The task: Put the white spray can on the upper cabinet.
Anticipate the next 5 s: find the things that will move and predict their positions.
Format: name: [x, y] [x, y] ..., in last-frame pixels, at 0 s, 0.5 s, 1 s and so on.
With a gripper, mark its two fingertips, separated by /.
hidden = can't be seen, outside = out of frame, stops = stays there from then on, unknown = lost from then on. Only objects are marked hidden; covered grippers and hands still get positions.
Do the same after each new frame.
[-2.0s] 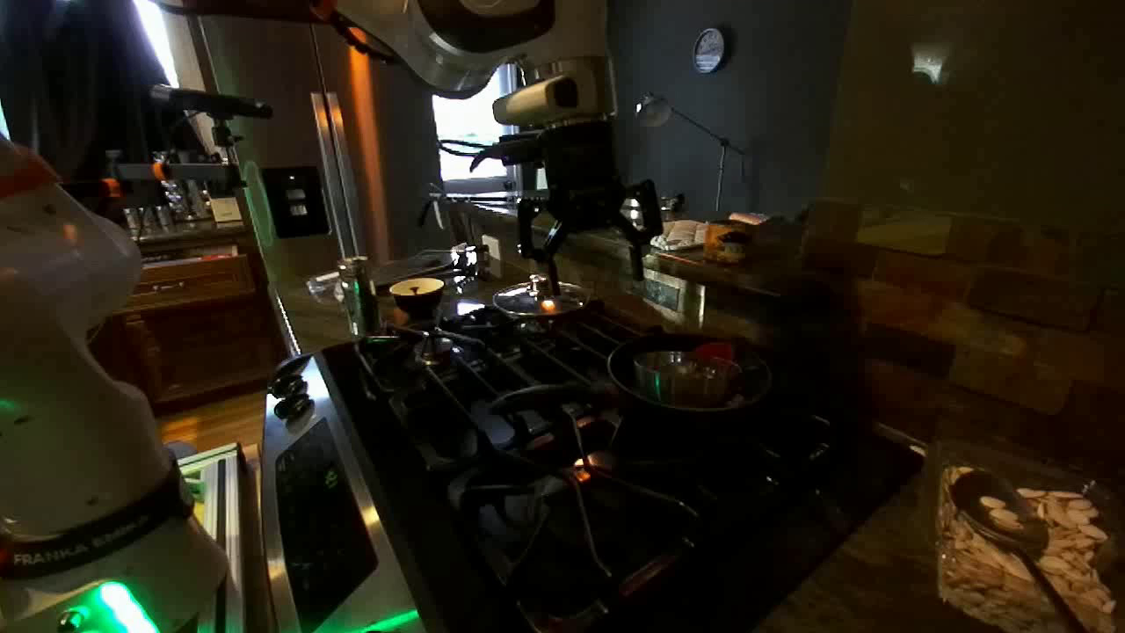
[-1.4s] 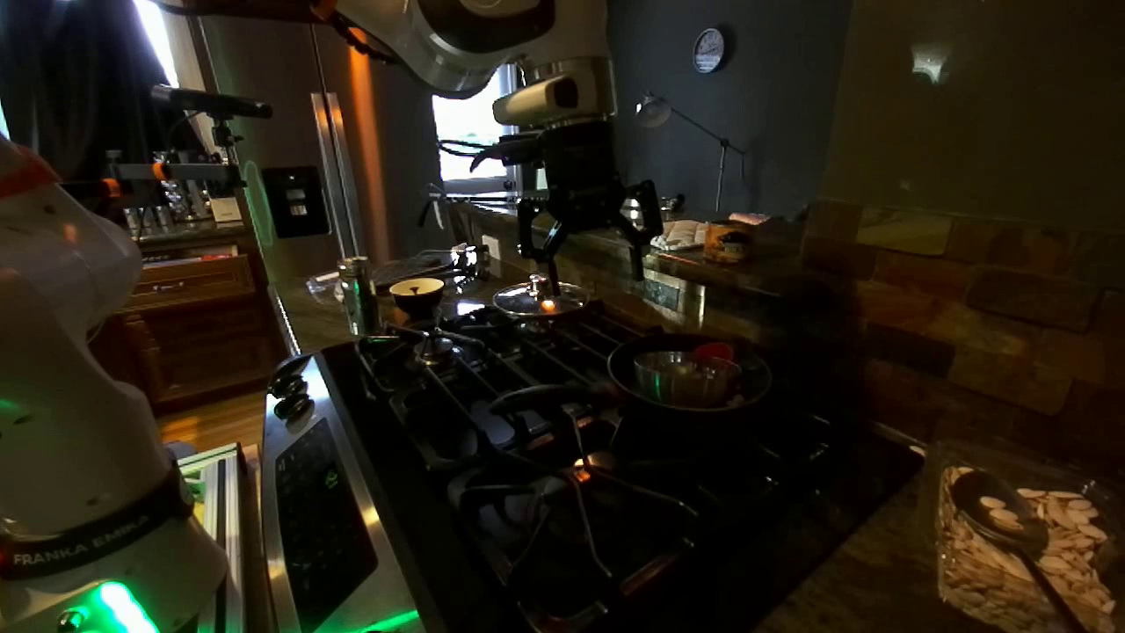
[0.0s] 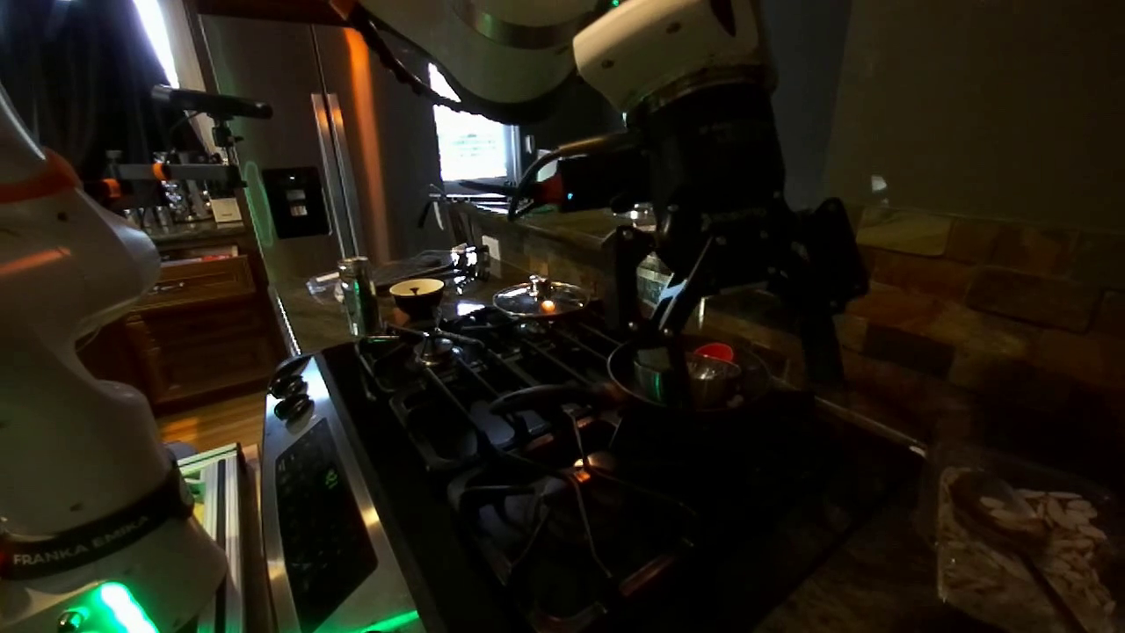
black serving spoon: [1016, 538] [1016, 538] [1016, 538] hidden [1016, 538] [1016, 538] [1016, 538] [1016, 538] [1016, 538] [1001, 537] [974, 536]
gripper: [692, 408]/[826, 378] [710, 429]/[843, 400] [922, 565]/[1021, 512] outside outside outside outside outside outside outside outside/[1119, 324]

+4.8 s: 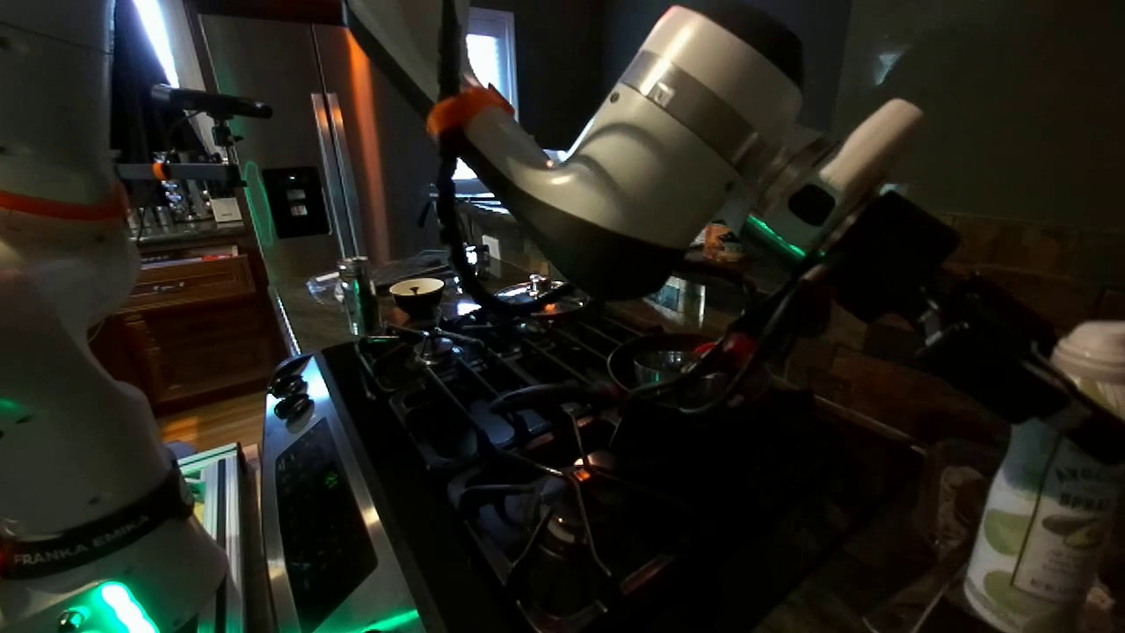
white spray can: [1060, 487] [952, 316] [800, 248] [766, 213] [723, 197] [673, 185] [624, 174] [595, 179] [578, 185] hidden hidden
gripper: outside/[1114, 410] [1048, 243]/[1018, 227] [823, 206]/[802, 195] [806, 184]/[782, 175] [696, 170]/[674, 167] [637, 162]/[615, 165] [633, 141]/[610, 147] [609, 130]/[585, 136] [587, 156]/[564, 161] [620, 124]/[597, 128] [619, 150]/[597, 152]

